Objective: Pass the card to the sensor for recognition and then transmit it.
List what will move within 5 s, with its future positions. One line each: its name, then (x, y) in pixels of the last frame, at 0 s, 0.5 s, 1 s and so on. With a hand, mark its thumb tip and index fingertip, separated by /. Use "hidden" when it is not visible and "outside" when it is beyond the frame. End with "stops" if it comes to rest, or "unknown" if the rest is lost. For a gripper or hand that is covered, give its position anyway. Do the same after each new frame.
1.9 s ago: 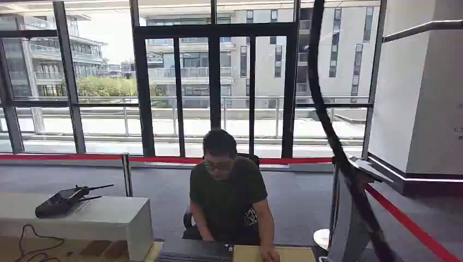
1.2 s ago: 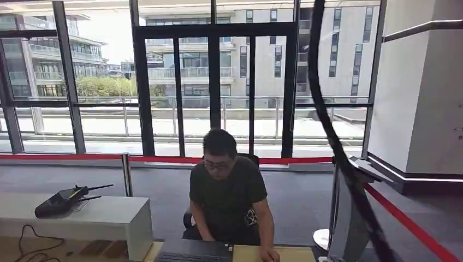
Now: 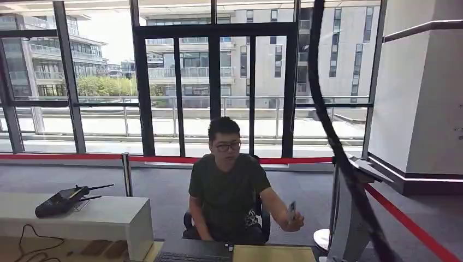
small card: (292, 212) (320, 247) hidden hidden hidden hidden hidden hidden hidden hidden hidden
human hand: (291, 218)/(297, 219) (318, 242)/(325, 242) (313, 251)/(322, 252) (308, 261)/(320, 261) (296, 261)/(307, 261) (283, 261)/(293, 261) (273, 261)/(283, 261) stops
robot hand: outside (318, 261)/(321, 252) (314, 256)/(319, 248) (309, 252)/(317, 244) outside outside outside outside outside outside outside

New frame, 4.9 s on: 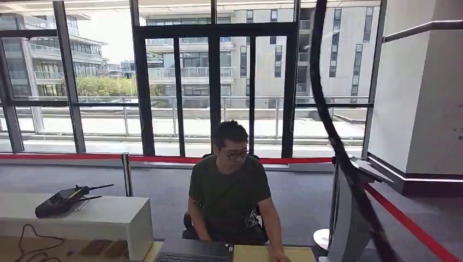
small card: hidden hidden hidden hidden hidden hidden (271, 251) (258, 257) hidden hidden hidden
human hand: (273, 261)/(284, 261) (273, 261)/(284, 261) (273, 261)/(284, 261) (266, 244)/(276, 247) (263, 238)/(272, 245) (267, 243)/(273, 251) (264, 246)/(270, 250) (258, 254)/(263, 259) (256, 256)/(261, 260) stops
robot hand: outside outside outside outside (285, 244)/(285, 222) (279, 249)/(281, 231) (275, 254)/(280, 242) (276, 261)/(281, 254) outside outside outside

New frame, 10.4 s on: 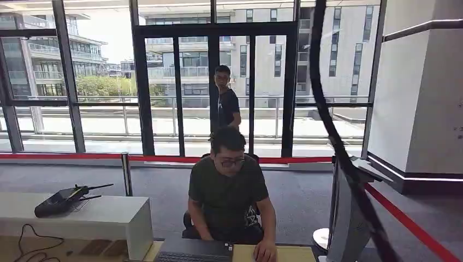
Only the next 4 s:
human hand: (255, 258)/(260, 261) (254, 258)/(259, 261) (254, 258)/(259, 261) (253, 258)/(259, 261) (254, 258)/(259, 261) (255, 258)/(260, 261) (258, 258)/(263, 261) (262, 257)/(266, 261) (265, 257)/(269, 261)

